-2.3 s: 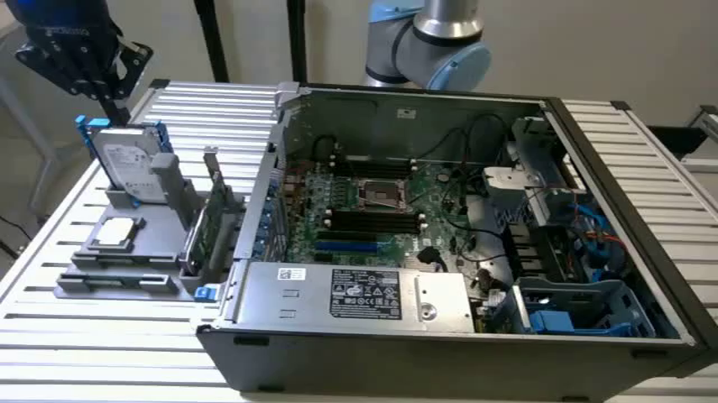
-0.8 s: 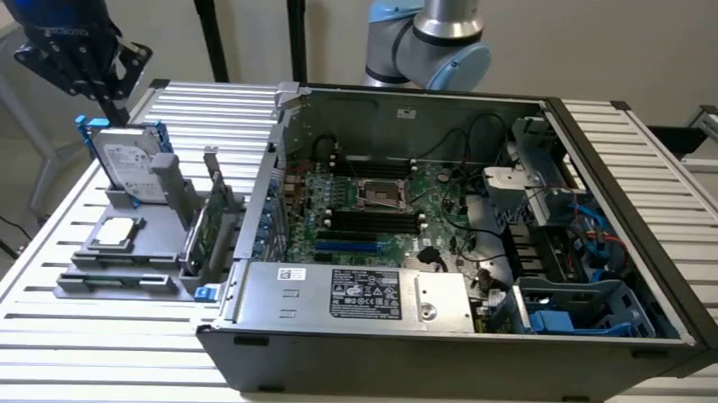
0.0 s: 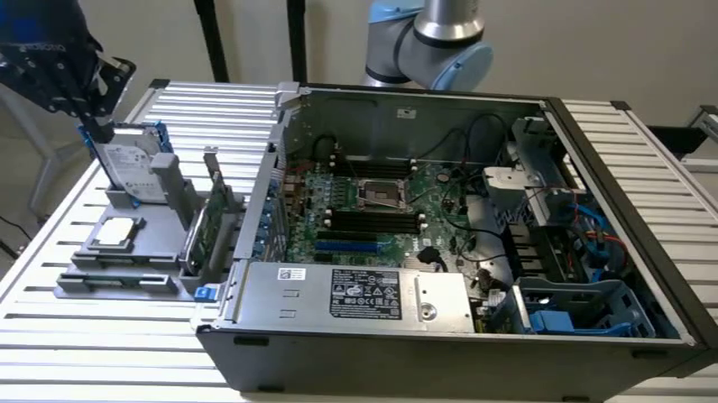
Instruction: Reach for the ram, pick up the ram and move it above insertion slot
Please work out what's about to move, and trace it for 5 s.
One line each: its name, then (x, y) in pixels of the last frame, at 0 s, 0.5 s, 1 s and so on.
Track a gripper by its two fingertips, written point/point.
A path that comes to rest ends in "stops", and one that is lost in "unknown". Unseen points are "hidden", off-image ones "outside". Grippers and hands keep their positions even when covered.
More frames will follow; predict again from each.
gripper: (113, 137)/(112, 137) (104, 150)/(103, 150) (96, 164)/(96, 164) (91, 175)/(90, 175) (87, 182)/(87, 182) (85, 184)/(85, 184) stops

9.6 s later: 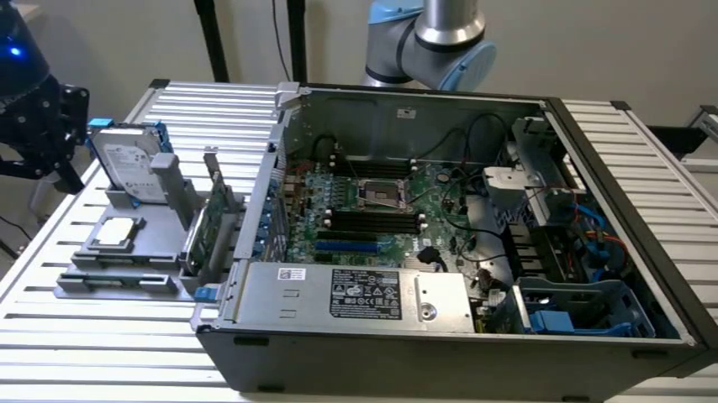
gripper: (78, 191)/(77, 192) (78, 192)/(77, 192) (78, 193)/(78, 193) (79, 194)/(78, 194) (80, 192)/(77, 196) (85, 187)/(75, 205) (86, 193)/(76, 212) (85, 200)/(75, 219) (86, 208)/(76, 227) (88, 215)/(78, 234) (89, 223)/(80, 242)

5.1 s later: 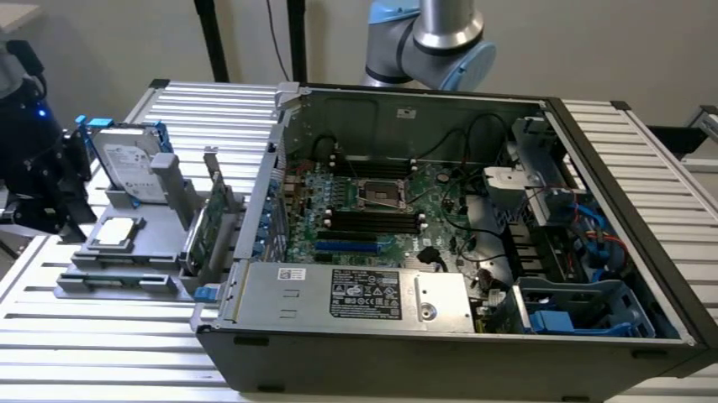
gripper: (89, 225)/(80, 244) (92, 231)/(83, 250) (94, 237)/(86, 256) (97, 243)/(89, 262) (100, 248)/(92, 268) (102, 253)/(94, 273) (105, 258)/(97, 277) (108, 263)/(100, 282) (110, 267)/(103, 286) (113, 271)/(106, 290) (116, 275)/(109, 294)

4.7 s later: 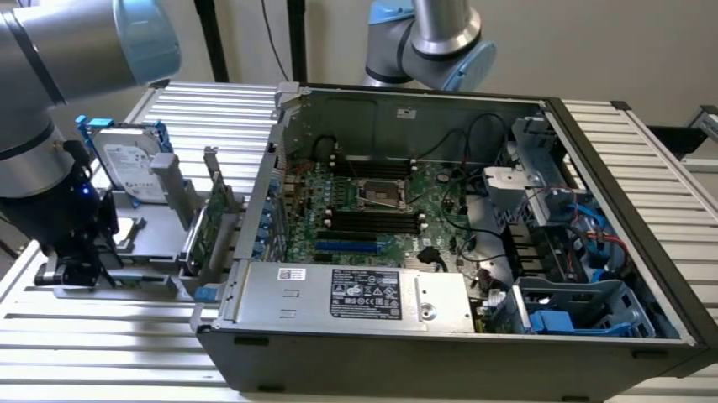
green RAM module: (116, 282) (116, 282) (116, 282) (116, 282) (116, 282) (116, 282) (116, 282) (116, 282) (116, 282) (112, 276) (108, 268)
gripper: (114, 273)/(107, 292) (117, 276)/(110, 294) (120, 277)/(114, 295) (123, 276)/(116, 294) (124, 275)/(117, 293) (123, 278)/(118, 290) (122, 280)/(119, 288) (121, 283)/(120, 285) (121, 283)/(120, 285) (119, 280)/(119, 282) (114, 271)/(113, 273)

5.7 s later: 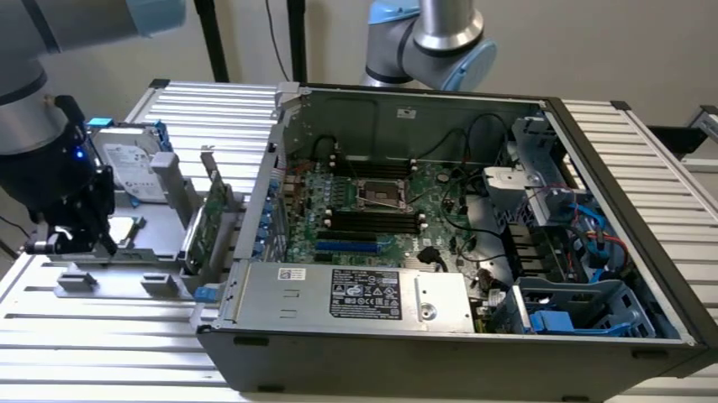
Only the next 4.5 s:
green RAM module: (103, 255) (109, 243) (115, 231) (121, 219) (131, 206) (139, 193) (145, 176) (157, 165) (175, 159) (200, 158)
gripper: (110, 257)/(109, 259) (112, 246)/(111, 248) (122, 234)/(121, 236) (136, 221)/(135, 223) (151, 208)/(151, 209) (163, 193)/(163, 195) (172, 176)/(171, 178) (184, 161)/(183, 163) (205, 158)/(205, 160) (231, 157)/(231, 159)

